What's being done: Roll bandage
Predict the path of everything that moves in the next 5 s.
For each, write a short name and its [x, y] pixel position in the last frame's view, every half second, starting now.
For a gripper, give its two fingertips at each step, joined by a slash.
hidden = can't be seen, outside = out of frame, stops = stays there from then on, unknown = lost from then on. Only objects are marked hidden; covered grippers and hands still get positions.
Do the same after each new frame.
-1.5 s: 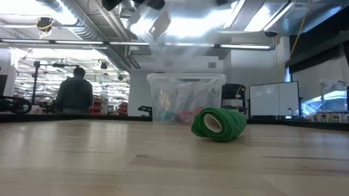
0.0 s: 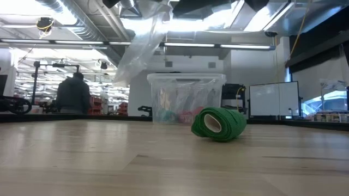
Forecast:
clear plastic zip bag: [143, 41] [135, 67] [127, 93] [122, 100] [134, 91] [150, 81] [161, 73] [161, 71] [158, 73] [159, 73] [158, 67]
robot's left gripper: outside [147, 16]/[147, 16] [134, 50]/[134, 50] [130, 73]/[130, 73] [130, 73]/[130, 73] [166, 61]/[166, 61] [153, 58]/[153, 58] [144, 48]/[144, 48] [146, 48]/[146, 48] [148, 51]/[148, 51] [144, 48]/[144, 48]
robot's right gripper: [175, 11]/outside [176, 39]/[174, 38] [139, 103]/[139, 102] [152, 122]/[152, 120] [156, 91]/[154, 80] [230, 26]/[214, 25] [262, 77]/[245, 68] [214, 18]/[214, 13] [182, 37]/[184, 34] [177, 68]/[177, 61] [208, 29]/[203, 26]

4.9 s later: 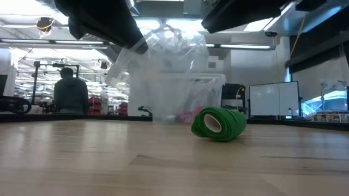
clear plastic zip bag: [159, 70] [152, 56] [144, 43] [136, 30] [141, 40] [142, 45] [144, 50] [140, 57] [133, 62] [137, 67] [132, 76]
robot's left gripper: [145, 50]/[145, 50] [140, 45]/[140, 45] [134, 15]/[134, 15] outside [132, 2]/[132, 2] [132, 3]/[132, 3] [132, 5]/[132, 5] [142, 17]/[142, 17] [149, 23]/[149, 23] [152, 17]/[152, 17] [140, 41]/[140, 41]
robot's right gripper: [206, 28]/[202, 24] [198, 38]/[194, 35] [203, 50]/[203, 50] [191, 46]/[190, 46] [199, 8]/[196, 14] outside outside outside [163, 55]/[158, 50] [162, 69]/[161, 68] [161, 88]/[161, 88]

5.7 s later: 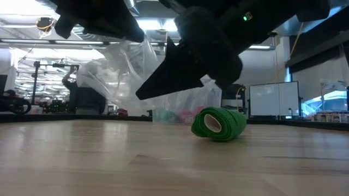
green bandage roll: [219, 124] [219, 124] [219, 124] [219, 124] [219, 124] [219, 124] [219, 124] [219, 124] [219, 124] [221, 125] [243, 84]
clear plastic zip bag: [125, 78] [127, 87] [121, 103] [135, 97] [146, 91] [148, 83] [144, 85] [139, 93] [139, 93] [141, 93] [143, 92]
robot's left gripper: [145, 37]/[145, 37] [142, 48]/[142, 48] [134, 75]/[138, 74] [143, 53]/[144, 54] [152, 72]/[152, 75] [158, 40]/[158, 40] [150, 62]/[150, 62] [147, 67]/[148, 67] stops
robot's right gripper: [145, 96]/[145, 96] [143, 97]/[143, 97] [145, 98]/[145, 98] [144, 98]/[144, 98] [144, 99]/[144, 98] [143, 96]/[143, 96] [144, 100]/[145, 99] [167, 54]/[165, 52] [233, 68]/[214, 61] [236, 125]/[206, 108] [234, 119]/[225, 114]

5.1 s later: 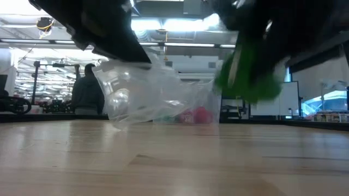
green bandage roll: [248, 73] hidden hidden hidden hidden hidden [202, 1] hidden hidden hidden [214, 3]
clear plastic zip bag: [143, 91] [177, 44] [183, 41] [189, 39] [194, 37] [188, 39] [197, 8] [208, 4] [204, 2] hidden [210, 4]
robot's left gripper: [150, 65]/[150, 65] [171, 7]/[172, 6] outside outside outside outside outside outside outside outside outside
robot's right gripper: [241, 89]/[232, 86] outside outside outside outside outside outside outside outside outside outside

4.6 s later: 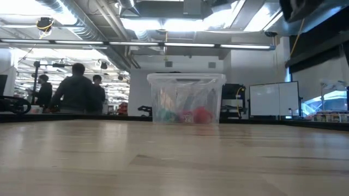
green bandage roll: hidden [214, 3] [210, 23] [209, 90] [204, 83] [205, 74] [206, 64] [199, 70] [192, 76] [188, 81] [183, 82]
clear plastic zip bag: hidden [210, 4] [201, 34] [206, 103] [199, 99] [194, 93] [190, 86] [188, 80] [186, 73] [185, 71] [181, 71]
robot's left gripper: outside outside outside [153, 23]/[159, 12] [153, 59]/[160, 53] [163, 78]/[165, 77] [161, 33]/[161, 33] outside outside [103, 20]/[94, 9] [148, 47]/[151, 43]
robot's right gripper: outside outside outside/[183, 2] [184, 71]/[184, 75] [178, 63]/[179, 68] [178, 63]/[179, 67] [177, 53]/[177, 56] [182, 74]/[183, 77] [195, 44]/[191, 63] [189, 27]/[190, 52] [189, 30]/[190, 53]

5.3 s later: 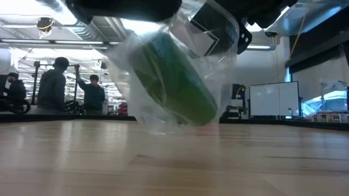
green bandage roll: [173, 79] [176, 89] [177, 91] [179, 94] [181, 96] [188, 93] [174, 107] [176, 93] [183, 99] [190, 104] [197, 109]
clear plastic zip bag: [176, 70] [179, 73] [179, 75] [181, 76] [183, 77] [188, 66] [169, 72] [162, 68] [170, 69] [179, 70] [187, 71]
robot's left gripper: [173, 17]/[179, 10] outside [176, 3]/outside [179, 10]/[184, 7] [173, 25]/[177, 26] [170, 24]/[171, 24] [154, 4]/[155, 3] outside outside outside outside
robot's right gripper: [189, 30]/[190, 53] [190, 33]/[192, 56] [192, 33]/[193, 57] [188, 30]/[192, 57] [185, 24]/[190, 54] outside/[201, 25] outside/[256, 11] [246, 41]/[221, 48] [233, 43]/[231, 43] outside outside

